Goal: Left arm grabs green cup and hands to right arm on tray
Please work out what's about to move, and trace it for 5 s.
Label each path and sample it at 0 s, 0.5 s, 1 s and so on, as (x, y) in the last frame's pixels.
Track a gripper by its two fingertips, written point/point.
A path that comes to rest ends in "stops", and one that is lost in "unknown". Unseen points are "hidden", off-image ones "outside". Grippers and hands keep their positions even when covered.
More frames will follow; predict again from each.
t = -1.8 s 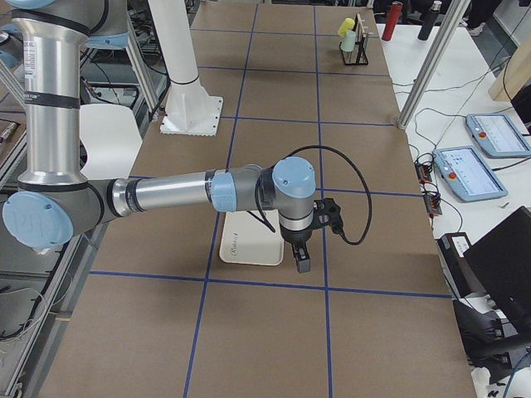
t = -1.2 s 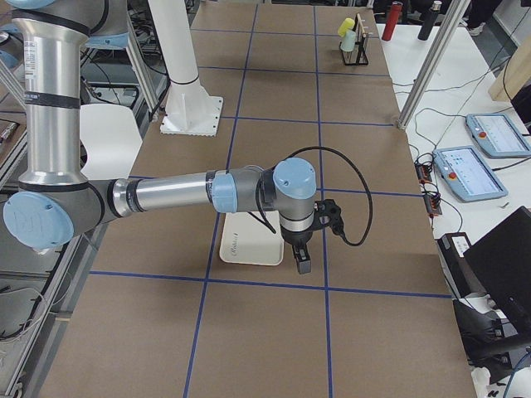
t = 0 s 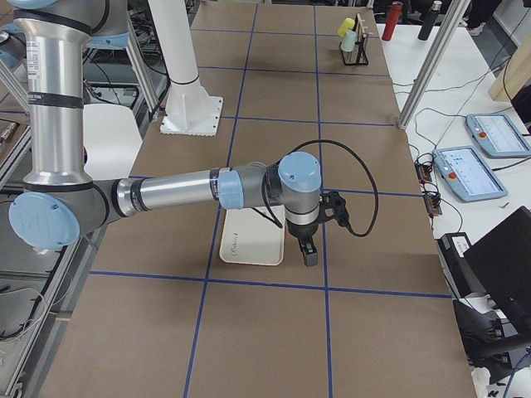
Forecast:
pale green cup: (348, 41) (348, 41) (348, 41) (348, 41) (348, 41) (348, 41) (348, 41) (348, 41) (350, 38) (352, 34) (353, 29)
robot's left gripper: outside outside (338, 6)/(337, 11) (348, 26)/(348, 33) (350, 32)/(351, 41) (349, 32)/(350, 41) (348, 33)/(348, 42) (347, 36)/(347, 44) (349, 35)/(349, 41) (352, 30)/(352, 36) (351, 24)/(351, 30)
robot's right gripper: (299, 234)/(309, 262) (320, 202)/(331, 226) (330, 168)/(340, 190) (330, 156)/(340, 177) stops

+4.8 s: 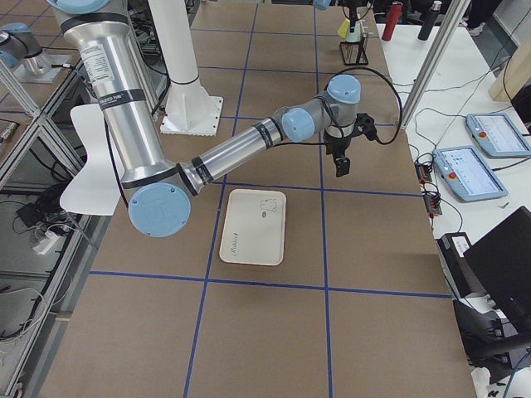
pale green cup: (353, 32) (353, 26) (352, 20) (350, 19) (342, 24) (326, 28) (311, 33) (301, 32) (295, 30) (288, 28) (281, 26)
robot's left gripper: (351, 27)/(351, 33) (352, 14)/(352, 21) (351, 9)/(351, 15) (349, 14)/(350, 18) (337, 24)/(341, 25) (320, 32)/(325, 30) (307, 33)/(312, 27) (295, 32)/(301, 24) (291, 30)/(298, 21) (283, 27)/(289, 18) (275, 22)/(280, 12)
robot's right gripper: (329, 155)/(339, 175) (329, 155)/(339, 176) (331, 151)/(340, 172) (333, 129)/(339, 152) (334, 98)/(335, 123) (327, 65)/(325, 91) (314, 43)/(310, 69) (297, 27)/(293, 50) (290, 23)/(285, 44) (286, 19)/(281, 40) (277, 12)/(274, 35)

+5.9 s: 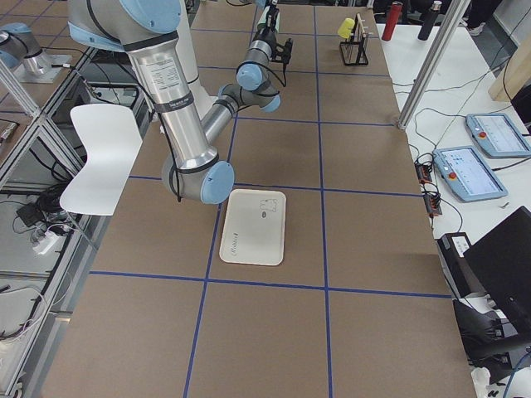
pale green cup: (270, 21) (271, 21) (272, 22) (277, 31) (287, 52) (309, 90) (328, 127) (334, 162) (319, 176) (302, 186) (287, 185)
robot's left gripper: (267, 22)/(272, 12) (266, 21)/(271, 12) (266, 22)/(273, 8) (267, 22)/(273, 8) (270, 23)/(276, 8) (291, 21)/(295, 8) (311, 11)/(312, 3) outside outside/(308, 1) outside/(292, 2) outside/(287, 2)
robot's right gripper: (277, 9)/(275, 23) (277, 13)/(276, 18) (276, 15)/(276, 17) (277, 18)/(277, 19) (290, 44)/(290, 45) (312, 81)/(312, 82) (331, 116)/(331, 118) (334, 152)/(334, 153) (323, 177)/(324, 178) (301, 177)/(302, 178) (281, 182)/(281, 183)

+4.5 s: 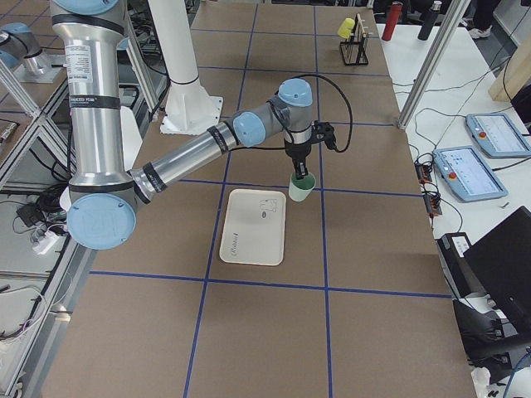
pale green cup: (301, 187) (286, 185) (271, 184) (266, 192) (263, 202) (261, 209) (261, 209) (261, 209) hidden hidden hidden
robot's right gripper: (300, 177)/(300, 178) (281, 182)/(281, 183) (270, 177)/(270, 178) (264, 187)/(264, 187) (263, 199)/(263, 200) (261, 199)/(262, 203) (264, 186)/(267, 202) (278, 178)/(285, 197) (292, 191)/(303, 212) (284, 249)/(294, 277) (278, 262)/(281, 292)

